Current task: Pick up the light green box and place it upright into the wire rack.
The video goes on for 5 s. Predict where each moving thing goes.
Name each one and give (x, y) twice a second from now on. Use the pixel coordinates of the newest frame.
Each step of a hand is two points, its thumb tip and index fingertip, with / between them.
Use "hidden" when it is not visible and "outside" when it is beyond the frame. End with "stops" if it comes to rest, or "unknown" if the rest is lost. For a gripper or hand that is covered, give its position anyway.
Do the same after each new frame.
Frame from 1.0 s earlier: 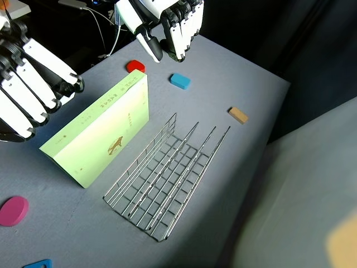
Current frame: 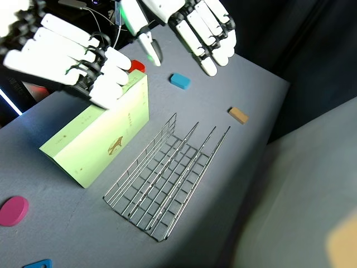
light green box: (100, 127) (100, 127) (100, 127) (100, 127) (100, 127) (100, 127) (97, 126) (86, 121) (91, 121) (101, 122) (116, 122)
left robot hand: (94, 78)/(130, 65) (97, 81)/(137, 72) (88, 94)/(144, 91) (88, 96)/(146, 97) (89, 98)/(144, 101) (91, 100)/(139, 104) (92, 101)/(124, 103) (87, 100)/(115, 102) (87, 91)/(126, 90) (91, 80)/(140, 75) (109, 78)/(163, 70)
right robot hand: (158, 64)/(213, 74) (173, 64)/(224, 72) (179, 62)/(228, 70) (179, 61)/(229, 69) (180, 59)/(230, 68) (180, 58)/(231, 67) (181, 57)/(232, 65) (182, 56)/(232, 64) (182, 55)/(232, 62) (183, 52)/(232, 60) (183, 51)/(231, 60)

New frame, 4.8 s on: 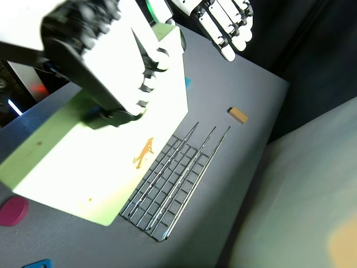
light green box: (108, 123) (127, 120) (138, 124) (143, 136) (148, 147) (152, 151) stops
left robot hand: (98, 77)/(156, 68) (127, 78)/(173, 74) (141, 89)/(178, 89) (147, 105)/(183, 108) (153, 119)/(186, 124) (156, 122)/(188, 127) (153, 120)/(195, 125) (150, 118)/(202, 124) (111, 112)/(152, 113) (81, 106)/(108, 104) (79, 106)/(95, 103)
right robot hand: (184, 51)/(231, 60) (183, 51)/(230, 60) (183, 51)/(230, 59) (183, 51)/(231, 59) (183, 51)/(231, 58) (184, 52)/(233, 59) (188, 56)/(235, 64) (191, 61)/(238, 69) (180, 73)/(216, 79) (169, 82)/(196, 85) (164, 78)/(182, 79)

